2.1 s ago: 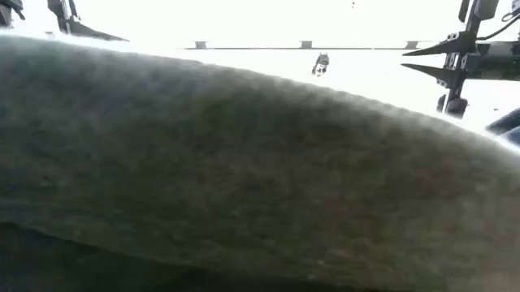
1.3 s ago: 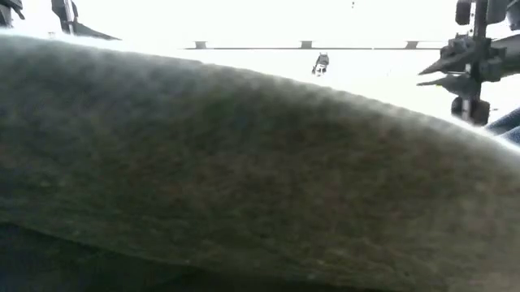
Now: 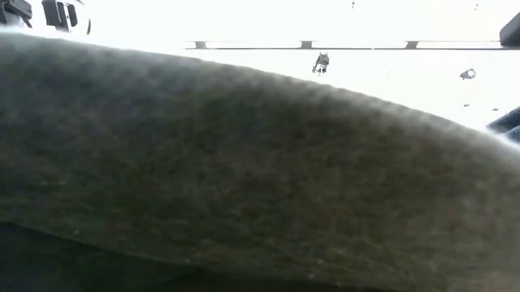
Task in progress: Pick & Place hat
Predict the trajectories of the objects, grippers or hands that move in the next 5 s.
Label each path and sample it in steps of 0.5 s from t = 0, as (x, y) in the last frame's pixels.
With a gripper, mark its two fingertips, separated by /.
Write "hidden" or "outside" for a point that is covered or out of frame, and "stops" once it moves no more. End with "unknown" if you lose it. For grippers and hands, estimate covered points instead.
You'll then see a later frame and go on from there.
blue baseball cap: (508, 134) (508, 134) (496, 119) (461, 79) (426, 44) hidden hidden hidden (515, 4) (504, 20) (492, 34)
robot's left gripper: (137, 86)/(137, 74) (136, 86)/(136, 73) (138, 73)/(138, 59) (147, 45)/(147, 31) outside outside outside outside outside outside outside
robot's right gripper: outside outside outside (455, 11)/(455, 12) outside outside outside outside outside outside outside

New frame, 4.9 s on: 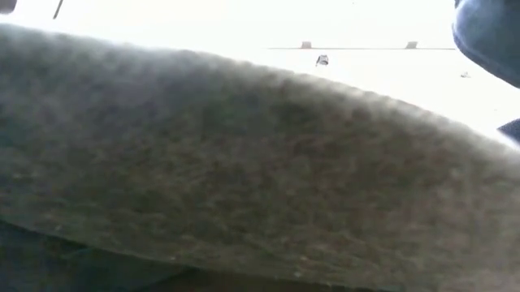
blue baseball cap: (494, 34) (480, 36) (466, 39) (429, 49) (409, 9) (364, 35) (387, 39) (407, 46) (430, 75) (431, 106) (415, 102)
blue baseball cap: (505, 162) (505, 162) (505, 162) hidden (505, 162) (505, 162) (505, 162) (505, 162) (504, 167) (502, 174) (502, 174)
robot's left gripper: outside outside outside outside outside outside outside outside (390, 58)/(389, 58) (397, 76)/(397, 76) (378, 86)/(378, 86)
robot's right gripper: outside outside outside outside (431, 31)/(433, 46) (427, 65)/(433, 73) (435, 114)/(442, 120) (404, 77)/(408, 87) (410, 98)/(415, 110) (409, 136)/(414, 148) (381, 110)/(391, 131)

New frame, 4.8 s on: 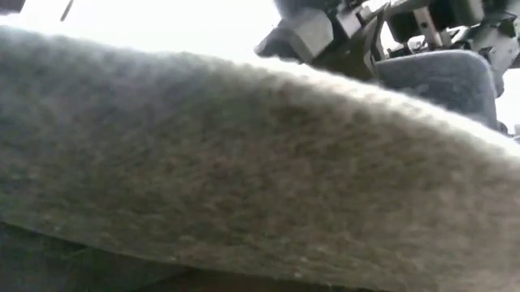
blue baseball cap: (427, 114) (398, 85) (414, 65) (430, 58) (440, 67) (437, 64) (370, 39) (322, 31) (275, 50) (237, 69) hidden
robot's left gripper: (391, 88)/(391, 89) (373, 54)/(372, 55) outside outside (422, 25)/(423, 26) (419, 21)/(419, 21) outside outside outside (235, 59)/(235, 60) (235, 76)/(235, 76)
robot's right gripper: (394, 144)/(402, 158) (386, 29)/(390, 59) (408, 26)/(412, 50) (437, 51)/(437, 70) (458, 39)/(449, 70) outside/(443, 26) outside/(434, 5) (453, 2)/(442, 27) (467, 26)/(455, 47) (470, 40)/(462, 59) (497, 34)/(483, 58)

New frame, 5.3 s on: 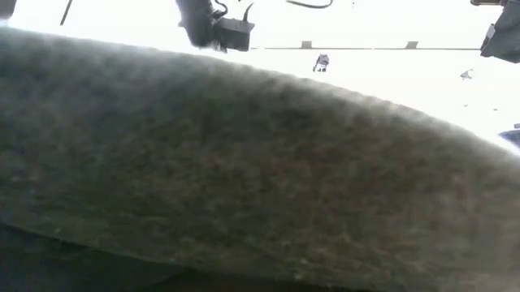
gray baseball cap: (236, 172) (236, 172) (236, 172) (236, 172) (236, 172) (236, 172) (236, 172) (233, 171) (219, 164) (208, 163) (196, 162)
robot's left gripper: (226, 87)/(226, 87) (227, 99)/(227, 99) (227, 102)/(226, 103) (227, 89)/(224, 91) (218, 64)/(215, 64) (211, 27)/(205, 26) (258, 33)/(250, 35) (372, 91)/(369, 103) (366, 142)/(362, 156) (349, 139)/(343, 152) (366, 146)/(363, 160)
robot's right gripper: (499, 31)/(485, 57) (500, 38)/(487, 63) (501, 43)/(488, 67) (501, 43)/(488, 67) (504, 42)/(491, 66) outside outside outside outside outside outside

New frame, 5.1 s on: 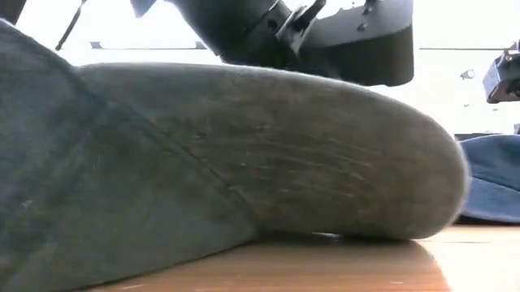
blue baseball cap: (502, 174) (491, 150) (480, 126) (466, 104) (449, 85) (433, 68) (435, 79) (462, 108) (481, 125) (474, 145) (471, 148)
robot's left gripper: (372, 141)/(370, 155) (427, 90)/(431, 102) (453, 55)/(453, 56) (381, 11)/(381, 11) outside outside outside (359, 57)/(360, 56) (410, 68)/(410, 67) (379, 93)/(380, 93) (380, 90)/(380, 89)
robot's right gripper: outside outside outside outside/(505, 70) (454, 4)/(443, 27) (492, 126)/(488, 136) (485, 110)/(477, 132) (456, 95)/(449, 121) (480, 174)/(474, 187) (461, 120)/(450, 141) (515, 161)/(495, 173)

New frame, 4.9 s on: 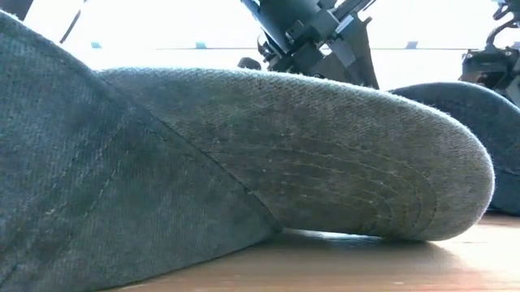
blue baseball cap: (471, 151) (471, 137) (470, 130) (427, 45) (394, 62) (361, 79) (335, 94) (335, 95) (340, 97) (337, 99) (333, 99)
robot's left gripper: (380, 90)/(380, 89) (395, 66)/(396, 65) (388, 59)/(388, 58) outside outside (310, 43)/(310, 43) (312, 56)/(312, 55) (313, 55)/(313, 55) (320, 60)/(320, 59) (327, 64)/(327, 64) (314, 49)/(321, 42)
robot's right gripper: (515, 155)/(496, 167) (509, 186)/(488, 198) (508, 150)/(483, 165) (475, 39)/(459, 64) (454, 40)/(446, 62) (449, 60)/(446, 79) (398, 32)/(405, 57) (370, 54)/(384, 76) (351, 68)/(364, 88) (359, 86)/(359, 87) (363, 82)/(364, 83)

